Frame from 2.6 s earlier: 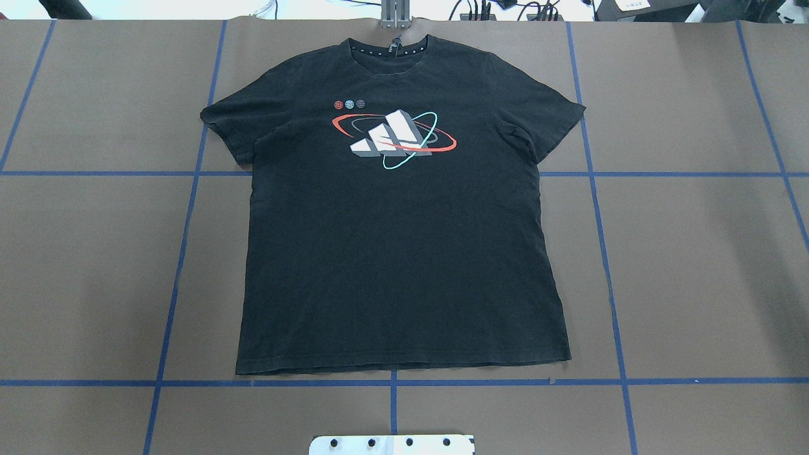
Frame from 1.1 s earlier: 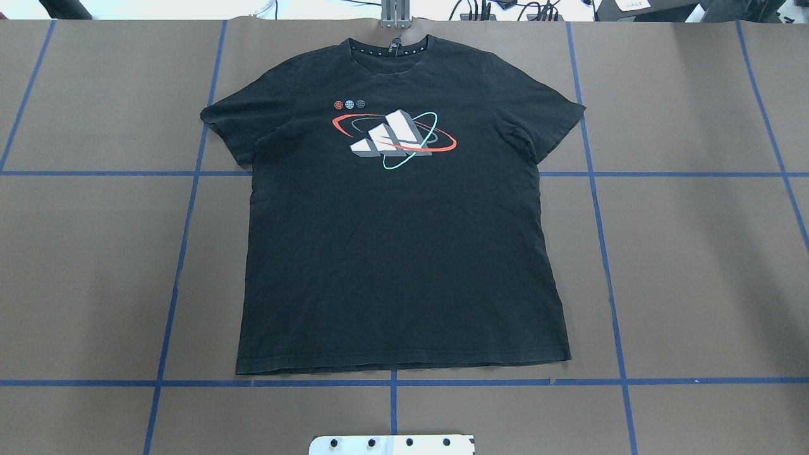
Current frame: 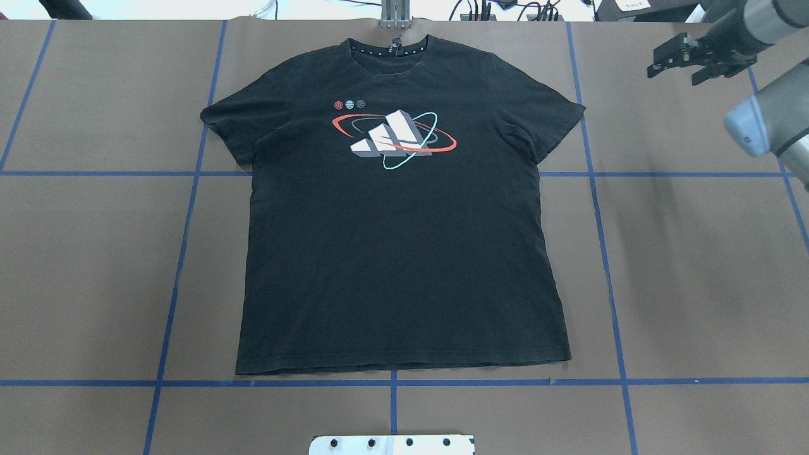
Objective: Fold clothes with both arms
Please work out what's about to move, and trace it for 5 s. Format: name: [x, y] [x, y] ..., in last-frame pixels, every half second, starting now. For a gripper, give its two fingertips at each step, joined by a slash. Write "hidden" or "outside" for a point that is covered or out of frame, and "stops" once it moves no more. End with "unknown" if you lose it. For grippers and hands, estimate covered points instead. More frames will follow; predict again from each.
robot's right gripper: [651, 75]/[693, 82] [575, 85]/[612, 94] [569, 91]/[603, 100] [570, 97]/[603, 106] [571, 101]/[598, 109] [578, 106]/[587, 108] [562, 94]/[563, 94] [507, 81]/[507, 81] [469, 93]/[470, 93] [460, 97]/[460, 97] [440, 94]/[461, 105]

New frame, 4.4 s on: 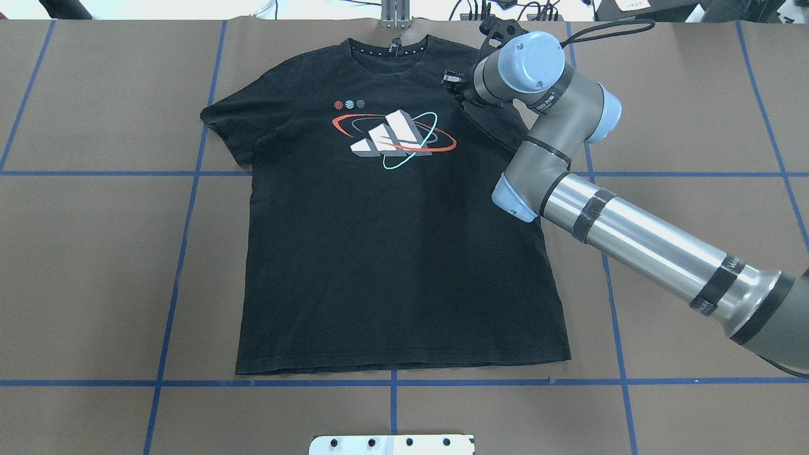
robot's left gripper: outside outside [27, 88]/[65, 101] [124, 99]/[158, 107] [163, 110]/[196, 114] [180, 114]/[209, 114] [192, 114]/[211, 113] [200, 116]/[213, 115] [204, 110]/[204, 110] [227, 99]/[228, 98] [282, 95]/[282, 95]
robot's right gripper: [460, 97]/[460, 97] [445, 95]/[460, 102] [447, 108]/[484, 126] [470, 125]/[508, 143] [483, 130]/[522, 149] stops

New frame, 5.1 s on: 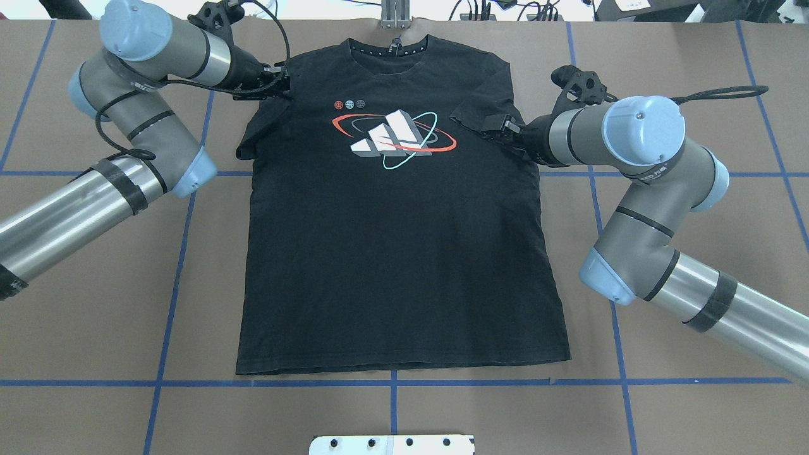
robot's left gripper: [293, 95]/[294, 95] [318, 96]/[318, 96] [319, 97]/[327, 94] [325, 99]/[349, 85] [310, 118]/[338, 102] [298, 124]/[328, 107] stops
robot's right gripper: [485, 135]/[524, 154] [487, 138]/[525, 157] [486, 139]/[524, 158] [479, 150]/[516, 175] [506, 206]/[543, 237] [536, 271]/[570, 302] [549, 328]/[586, 357] [550, 350]/[583, 373] [551, 352]/[580, 372] [553, 353]/[578, 368] [564, 355]/[565, 356]

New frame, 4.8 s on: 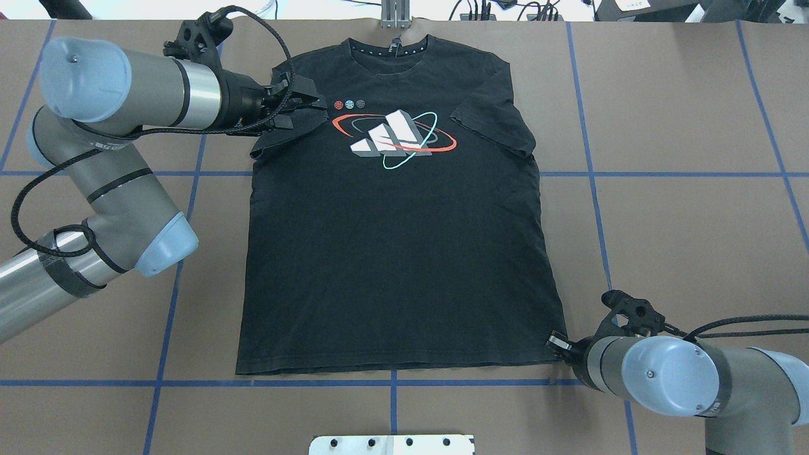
black printed t-shirt: [398, 211] [398, 212] [398, 212] [403, 220] [404, 222] [404, 222] [404, 222] [404, 222] [404, 222] [403, 235] [401, 251]
robot's left gripper: [293, 122]/[324, 104] [295, 128]/[327, 110] [260, 228]/[305, 211] [240, 300]/[287, 285] [224, 343]/[269, 327] [222, 367]/[259, 354] [228, 375]/[253, 366] [229, 375]/[249, 368] [239, 373]/[240, 372] [233, 379]/[234, 379] [229, 404]/[229, 404]
robot's right gripper: [560, 354]/[570, 360] [563, 351]/[564, 352] [567, 360]/[568, 361] [571, 377]/[572, 377] [577, 379]/[578, 380] [578, 379]/[579, 379] [578, 379]/[578, 379] [577, 379]/[578, 379] [577, 379]/[578, 379] [577, 379]/[578, 379] [582, 408]/[583, 408]

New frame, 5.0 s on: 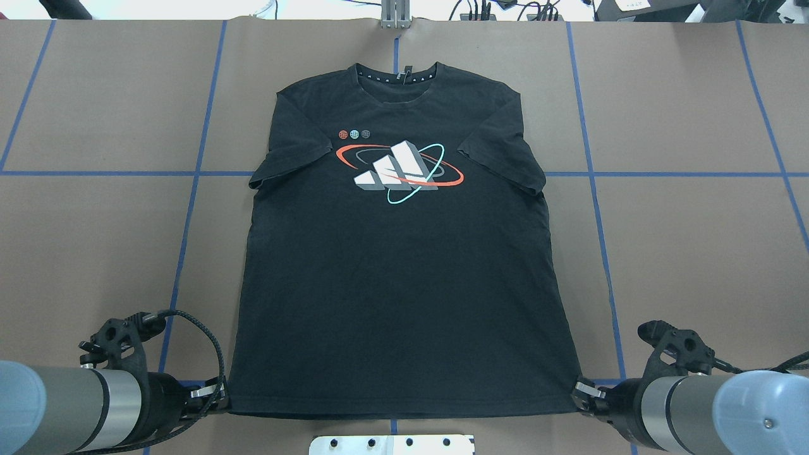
black printed t-shirt: [401, 250] [402, 265] [404, 256] [404, 206] [403, 189] [401, 176] [398, 171] stops
robot's left gripper: [228, 403]/[229, 403] [232, 423]/[233, 422] [229, 354]/[230, 354] [220, 245]/[221, 244] [209, 155]/[210, 154] [223, 117]/[224, 116] [237, 105]/[237, 105] [240, 97]/[240, 97] [243, 91]/[246, 90] [246, 86]/[258, 81] [246, 82]/[261, 77]
robot's right gripper: [582, 406]/[583, 407] [586, 430]/[587, 430] [598, 364]/[599, 365] [599, 260]/[599, 260] [624, 200]/[624, 200] [595, 163]/[596, 163] [571, 140]/[571, 140] [553, 120]/[554, 121] [550, 114]/[553, 116] [531, 108]/[544, 118] [516, 181]/[544, 204]

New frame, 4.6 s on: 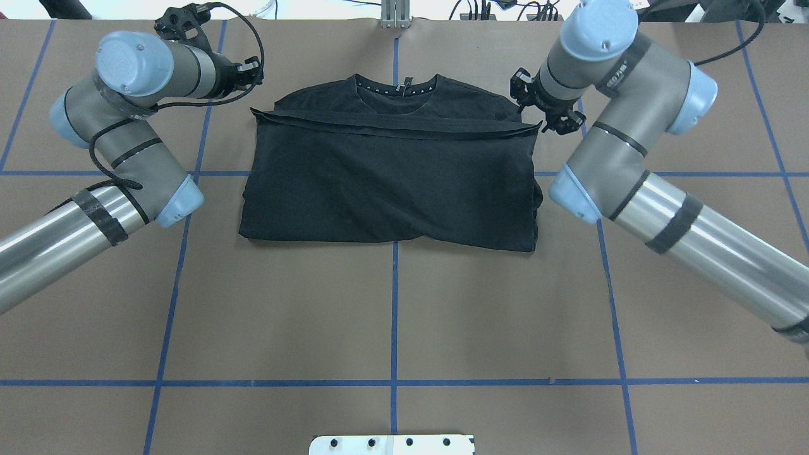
black printed t-shirt: [394, 167] [394, 167] [394, 167] [394, 167] [394, 167] [394, 167] [398, 168] [449, 232] [466, 264] [478, 293] [479, 296]
robot's left gripper: [246, 85]/[259, 80] [246, 82]/[261, 76] [247, 80]/[263, 74] [247, 80]/[263, 74] [244, 83]/[260, 77] [243, 85]/[259, 78] [245, 85]/[261, 78] [255, 94]/[271, 87] [269, 108]/[285, 99] [283, 141]/[301, 130] [292, 206]/[312, 193]
robot's right gripper: [527, 113]/[543, 126] [516, 189]/[544, 212] [524, 220]/[551, 243] [519, 230]/[544, 252] [518, 235]/[541, 255] [529, 243]/[530, 244] [550, 251]/[551, 252] [567, 349]/[568, 350] outside [536, 412]/[579, 446] [543, 278]/[581, 325]

